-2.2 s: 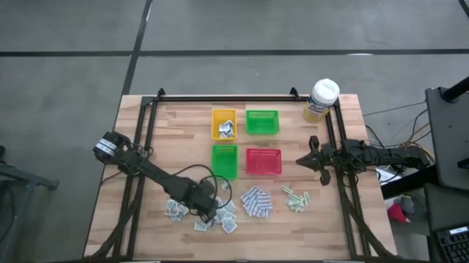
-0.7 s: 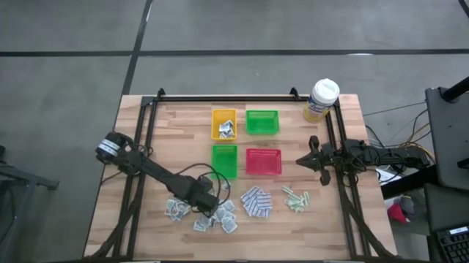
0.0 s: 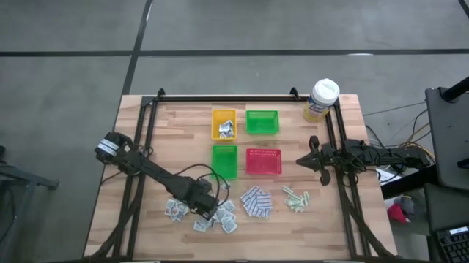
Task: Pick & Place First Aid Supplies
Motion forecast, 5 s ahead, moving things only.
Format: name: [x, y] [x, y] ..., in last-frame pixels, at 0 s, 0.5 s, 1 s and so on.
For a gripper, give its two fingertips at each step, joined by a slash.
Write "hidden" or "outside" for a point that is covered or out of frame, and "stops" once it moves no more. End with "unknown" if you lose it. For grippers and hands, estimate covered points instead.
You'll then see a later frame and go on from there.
robot's left gripper: [199, 204]/[204, 208] [200, 203]/[205, 207] [201, 204]/[204, 206] [202, 205]/[202, 205] [197, 200]/[197, 200] [196, 174]/[196, 174] [217, 154]/[217, 154] [221, 122]/[221, 122] [229, 120]/[229, 120] [227, 123]/[227, 123] [226, 122]/[228, 124]

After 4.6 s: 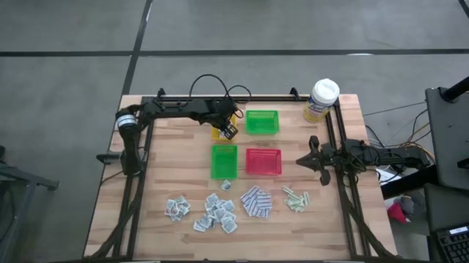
robot's left gripper: [227, 123]/[227, 123] [225, 121]/[228, 124] [219, 137]/[224, 143] [217, 173]/[223, 177] [227, 187]/[231, 192] [226, 187]/[230, 193] [224, 185]/[228, 191] [226, 187]/[230, 192] [221, 194]/[225, 199] [205, 185]/[210, 190] [206, 177]/[211, 182]

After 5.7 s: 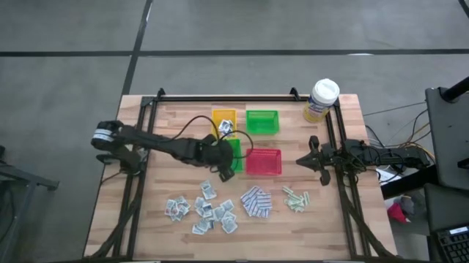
robot's left gripper: [228, 153]/[231, 160] [229, 161]/[232, 167] [228, 164]/[231, 171] [225, 166]/[228, 173] [221, 168]/[225, 174] [220, 170]/[225, 176] [222, 169]/[226, 174] [204, 182]/[209, 187] [208, 186]/[212, 192] stops

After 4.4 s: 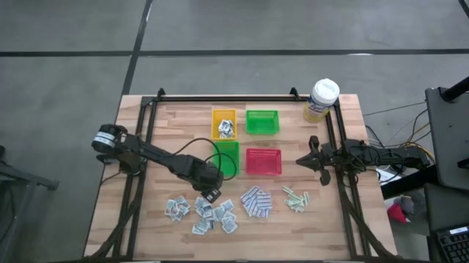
robot's left gripper: [206, 187]/[211, 192] [206, 188]/[211, 193] [207, 189]/[210, 193] [209, 190]/[210, 191] [212, 193]/[212, 193] [212, 191]/[212, 191] [214, 192]/[215, 192] [214, 191]/[215, 193] [215, 191]/[216, 194] [216, 195]/[217, 197] [216, 195]/[217, 195]

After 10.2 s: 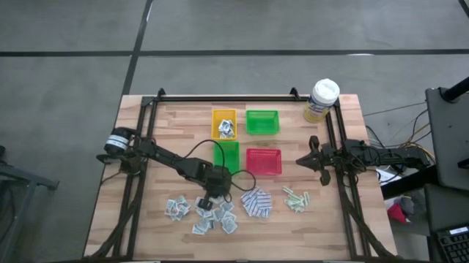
white and blue wipe packet: [217, 199] hidden hidden hidden [226, 123] stops
robot's left gripper: [222, 198]/[222, 198] [219, 194]/[219, 194] [249, 182]/[249, 182] [233, 121]/[233, 121] [224, 115]/[224, 115] [224, 118]/[224, 118] [227, 118]/[227, 118] [224, 112]/[228, 116] [211, 129]/[216, 134] [205, 174]/[211, 179] [206, 178]/[210, 184]

